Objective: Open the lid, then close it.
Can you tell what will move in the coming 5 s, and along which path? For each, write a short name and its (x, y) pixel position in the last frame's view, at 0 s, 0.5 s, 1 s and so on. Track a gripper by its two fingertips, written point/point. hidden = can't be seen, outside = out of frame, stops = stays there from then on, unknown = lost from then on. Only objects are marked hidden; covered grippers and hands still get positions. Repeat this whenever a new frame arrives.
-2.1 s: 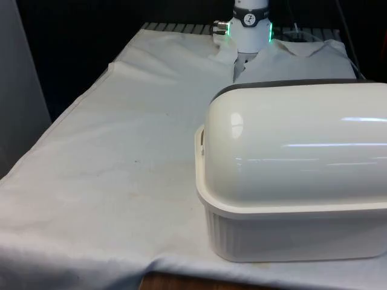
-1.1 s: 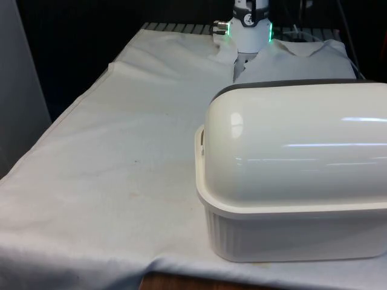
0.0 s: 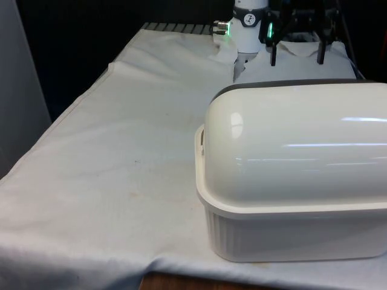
black two-finger gripper: (273, 65)/(320, 63) (271, 83)/(318, 81) (270, 97)/(317, 95) (265, 104)/(309, 102) (257, 108)/(296, 107) (263, 111)/(280, 110) (271, 109)/(276, 109) (275, 107)/(280, 107) (279, 109)/(284, 109) (285, 109)/(289, 109) (286, 109)/(291, 109)

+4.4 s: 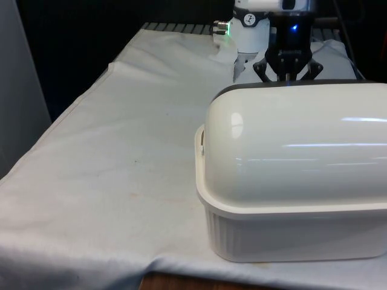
translucent gray lid with copper handle: (293, 105) (294, 105) (295, 106) (297, 108) (299, 110) (301, 112) (304, 117) (307, 123) (309, 128) stops
black two-finger gripper: (284, 109)/(289, 109) (286, 109)/(291, 109) (288, 109)/(292, 109) (289, 103)/(294, 103) (291, 94)/(296, 94) (293, 86)/(298, 86) (296, 80)/(302, 80) (302, 79)/(307, 79) (308, 74)/(314, 74) (312, 51)/(318, 51) (316, 25)/(322, 25)

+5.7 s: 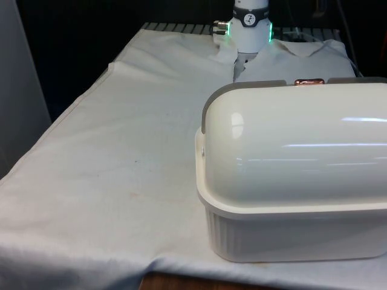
black two-finger gripper: (316, 16)/(322, 16) (312, 17)/(325, 17) (297, 14)/(340, 14) (286, 8)/(352, 8) (285, 9)/(354, 9) (285, 16)/(355, 17) (286, 33)/(355, 35) (290, 54)/(350, 56) (303, 71)/(335, 72) (316, 78)/(324, 79) (321, 85)/(328, 85)

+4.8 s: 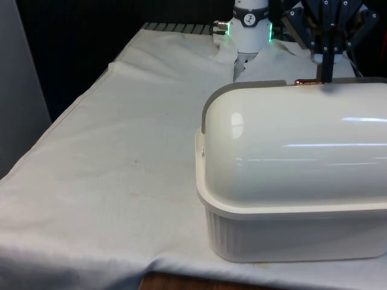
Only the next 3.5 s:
translucent gray lid with copper handle: (309, 128) (309, 128) (307, 124) (305, 117) (301, 111) (296, 106) stops
black two-finger gripper: (320, 82)/(328, 83) (322, 89)/(330, 89) (318, 85)/(325, 86) (313, 86)/(319, 86) (305, 85)/(312, 86) (301, 89)/(307, 90) (298, 94)/(304, 94) (293, 86)/(298, 86)

